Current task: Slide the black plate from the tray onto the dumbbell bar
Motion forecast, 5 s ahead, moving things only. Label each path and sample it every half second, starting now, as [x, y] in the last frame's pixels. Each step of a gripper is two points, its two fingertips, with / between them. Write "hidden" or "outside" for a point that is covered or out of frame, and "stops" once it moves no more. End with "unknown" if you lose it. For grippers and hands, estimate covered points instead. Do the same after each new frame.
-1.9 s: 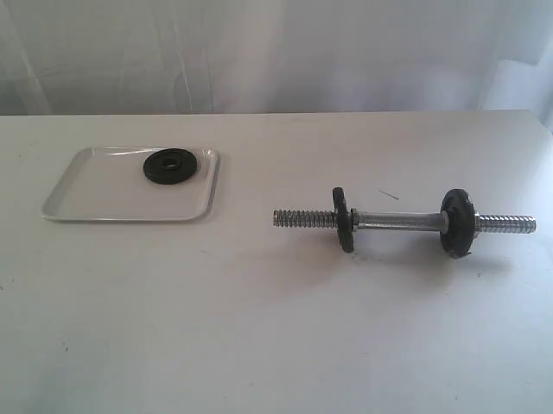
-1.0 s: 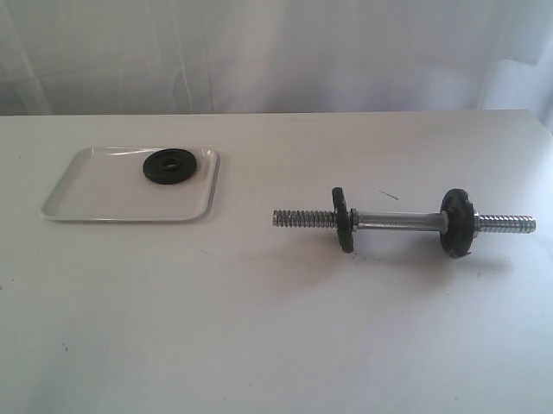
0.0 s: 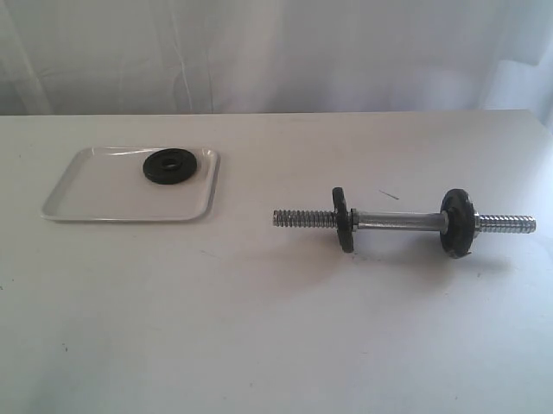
chrome dumbbell bar with plates: [404, 222] [404, 222] [404, 222] [404, 222] [404, 222] [404, 222] [394, 224] [344, 219] [319, 219] [313, 219] [313, 219]
robot's right gripper: outside outside [427, 185]/[427, 185] [381, 219]/[398, 188] [375, 246]/[390, 199] [378, 246]/[381, 225] [361, 242]/[361, 225] [310, 239]/[310, 221] [286, 236]/[287, 218] stops

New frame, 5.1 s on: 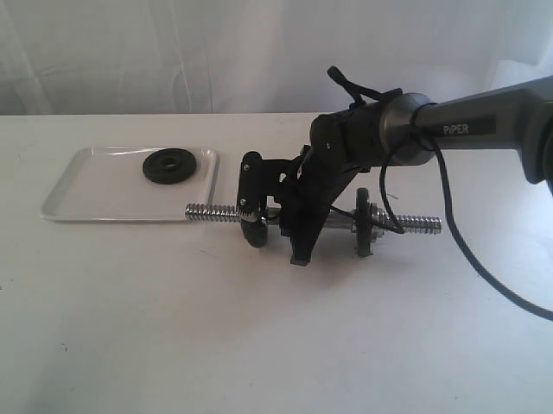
robot's left gripper: outside outside outside outside [67, 97]/[70, 97] [143, 134]/[145, 134] [163, 149]/[165, 150] [144, 144]/[192, 155] [156, 144]/[201, 166] [145, 156]/[195, 171] [145, 159]/[195, 174]

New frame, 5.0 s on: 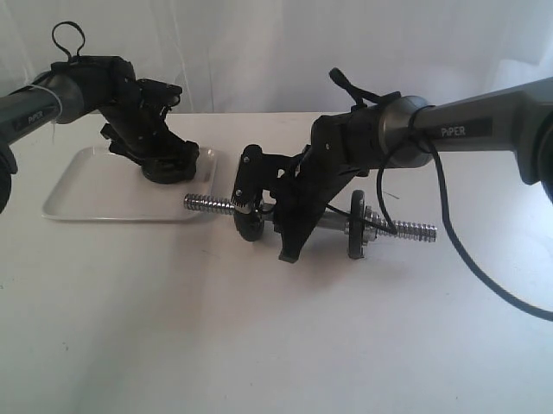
black weight plate: [168, 166] [169, 166] [171, 168] [163, 164] [163, 149] [167, 142] [169, 143] [170, 143] [173, 141] [187, 129] [188, 130]
chrome dumbbell bar with plates: [309, 218] [309, 218] [309, 218] [308, 218] [306, 218] [304, 217] [303, 215] [302, 212] [295, 200] stops
robot's left gripper: [145, 159]/[195, 174] [147, 159]/[197, 173] [149, 159]/[197, 173] [142, 163]/[189, 172] [147, 151]/[185, 141] [152, 153]/[186, 133] [155, 157]/[189, 132] [155, 157]/[189, 132] [158, 155]/[191, 129] [174, 148]/[202, 114] [178, 147]/[204, 111]
robot's right gripper: [278, 233]/[282, 216] [278, 233]/[282, 216] [278, 233]/[281, 216] [276, 232]/[281, 215] [273, 230]/[278, 213] [269, 224]/[276, 208] [268, 219]/[277, 204] [269, 213]/[279, 198] [263, 199]/[273, 184] stops

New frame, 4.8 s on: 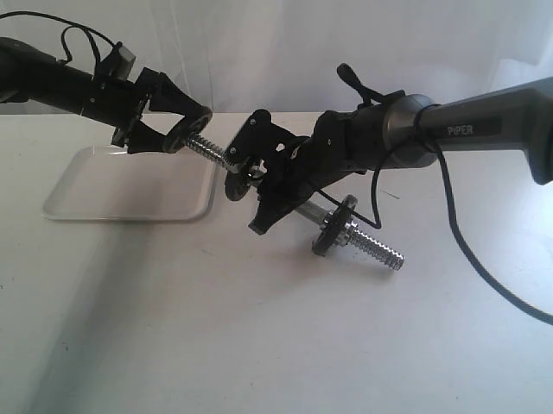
black weight plate: [188, 130] [189, 129] [190, 127] [188, 129] [183, 139] [181, 142] [181, 142] [181, 142] [180, 140] [180, 135] [193, 136]
robot's left gripper: [177, 149]/[204, 114] [178, 147]/[204, 111] [179, 145]/[205, 109] [177, 147]/[203, 114] [169, 156]/[199, 128] [168, 157]/[198, 129] [168, 157]/[198, 130] [168, 157]/[198, 131] [168, 157]/[198, 131] [163, 152]/[193, 119] [180, 152]/[211, 119]
robot's right gripper: [261, 199]/[271, 184] [263, 200]/[273, 185] [266, 201]/[277, 187] [268, 203]/[279, 190] [268, 210]/[279, 197] [253, 173]/[280, 142] [248, 193]/[281, 156] [266, 216]/[295, 186] [273, 213]/[283, 200] [266, 209]/[277, 196] [265, 204]/[276, 191]

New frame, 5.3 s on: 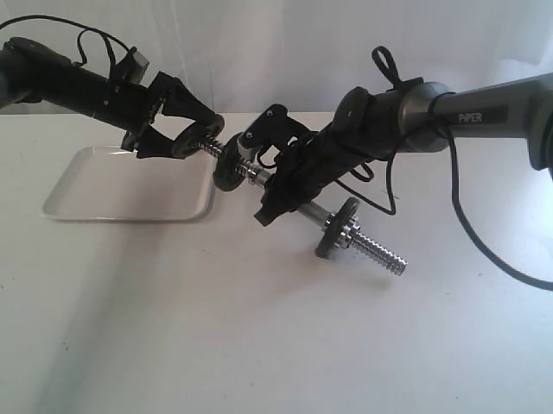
black weight plate: [198, 136] [203, 133] [214, 145] [224, 157] [232, 167] [237, 180] [227, 181] [213, 195] [191, 215] [172, 231] [164, 231]
chrome dumbbell bar with plates: [295, 202] [296, 201] [294, 203] [293, 205] [293, 205] [294, 207] [294, 210] [292, 219] [276, 230] [261, 238] [252, 236]
robot's left gripper: [184, 155]/[214, 120] [192, 152]/[221, 118] [201, 169]/[228, 141] [220, 178]/[243, 152] [219, 175]/[242, 154] [214, 151]/[236, 135] [165, 135]/[173, 134] [151, 116]/[153, 117] [113, 114]/[115, 114] [95, 114]/[97, 115] [95, 114]/[97, 115]
robot's right gripper: [265, 202]/[276, 189] [263, 200]/[275, 188] [266, 202]/[276, 190] [261, 199]/[272, 187] [261, 199]/[272, 186] [264, 208]/[276, 197] [262, 214]/[273, 203] [265, 232]/[273, 218] [248, 256]/[252, 240] [231, 255]/[234, 238] [214, 255]/[215, 237]

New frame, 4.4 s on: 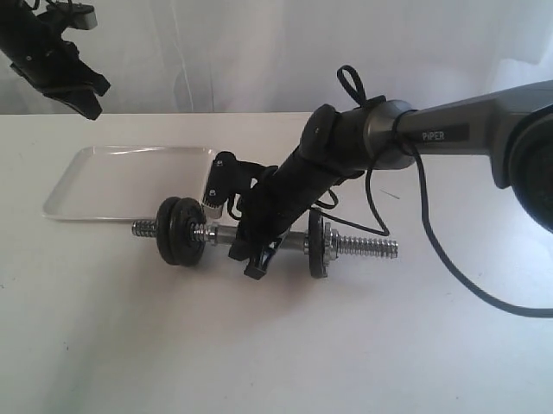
black weight plate: [174, 231] [166, 231] [158, 230] [154, 228] [157, 217] stops
chrome dumbbell bar with plates: [263, 239] [254, 236] [245, 234] [240, 230] [241, 217] stops
robot's left gripper: [95, 114]/[98, 115] [95, 114]/[97, 115] [95, 114]/[97, 115] [97, 114]/[100, 115] [98, 114]/[100, 114] [98, 114]/[100, 114] [96, 114]/[98, 114] [89, 114]/[91, 115] [40, 157]/[43, 157] outside outside
robot's right gripper: [231, 257]/[235, 240] [217, 255]/[219, 237] [211, 250]/[214, 232] [199, 242]/[206, 208] [190, 236]/[207, 184] [189, 235]/[206, 185] [243, 157]/[243, 157] [421, 158]/[422, 158] [503, 203]/[503, 203] outside outside

